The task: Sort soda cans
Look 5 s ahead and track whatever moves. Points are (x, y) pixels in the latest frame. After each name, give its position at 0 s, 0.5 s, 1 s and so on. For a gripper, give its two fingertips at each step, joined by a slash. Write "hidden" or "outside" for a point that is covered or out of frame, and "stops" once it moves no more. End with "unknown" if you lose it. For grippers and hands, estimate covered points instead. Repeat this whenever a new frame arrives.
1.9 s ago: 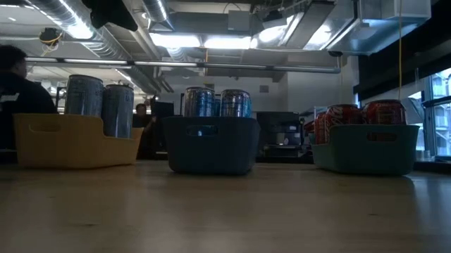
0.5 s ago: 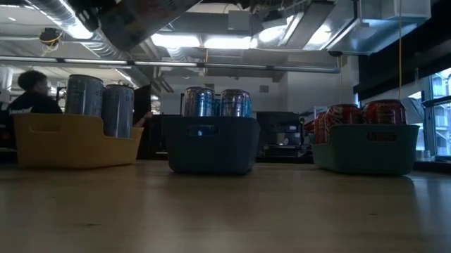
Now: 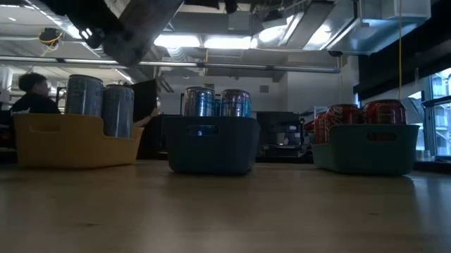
white Celsius can: (144, 19) (135, 57) (134, 88) (132, 100) (129, 99) (126, 100) (125, 101) (120, 95) (114, 83) (110, 66) (110, 51)
tall silver can: (82, 119) (82, 119) (78, 118) (72, 117) (63, 117) (63, 117) (68, 118) stops
robot's left gripper: (123, 27)/(123, 27) (68, 69)/(68, 69) (23, 87)/(23, 87) (20, 98)/(20, 98) (26, 98)/(26, 98) (41, 96)/(41, 96) (54, 91)/(54, 91) (76, 66)/(76, 66) (82, 81)/(82, 81) (84, 79)/(84, 79) (93, 70)/(93, 70)
robot's right gripper: outside (144, 23)/(160, 36) (139, 67)/(156, 75) (131, 74)/(148, 82) (123, 82)/(140, 89) (123, 79)/(141, 86) (121, 83)/(139, 90) (118, 79)/(137, 86) (112, 59)/(131, 68) (107, 23)/(125, 34) (98, 5)/(117, 19)

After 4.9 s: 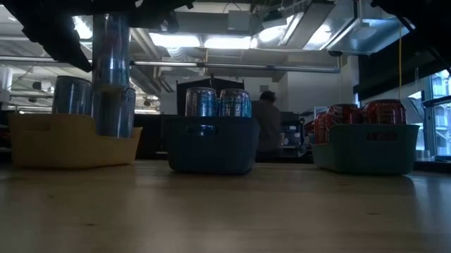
white Celsius can: (111, 47) (104, 69) (106, 117) (104, 119) stops
robot's left gripper: (95, 69)/(95, 69) (74, 58)/(74, 58) (74, 56)/(74, 56) (75, 56)/(75, 56) (74, 56)/(74, 56) (97, 6)/(97, 6) outside outside (91, 8)/(91, 8) outside (95, 15)/(95, 15)
robot's right gripper: outside/(114, 15) (97, 25)/(117, 37) (95, 78)/(116, 83) (90, 88)/(116, 92) (101, 62)/(128, 69) outside (263, 22)/(263, 23) (335, 10)/(335, 10) (351, 27)/(350, 28) (376, 21)/(374, 23) (370, 42)/(369, 43)

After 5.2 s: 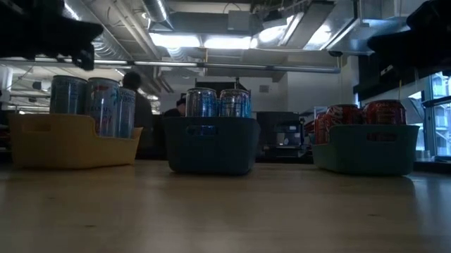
robot's left gripper: (102, 28)/(102, 28) (100, 48)/(100, 48) (102, 53)/(102, 53) stops
robot's right gripper: (370, 43)/(369, 44) (374, 45)/(373, 46) (377, 56)/(376, 57) (379, 45)/(378, 46) (392, 18)/(391, 19) (390, 48)/(388, 49) (369, 66)/(368, 66) stops

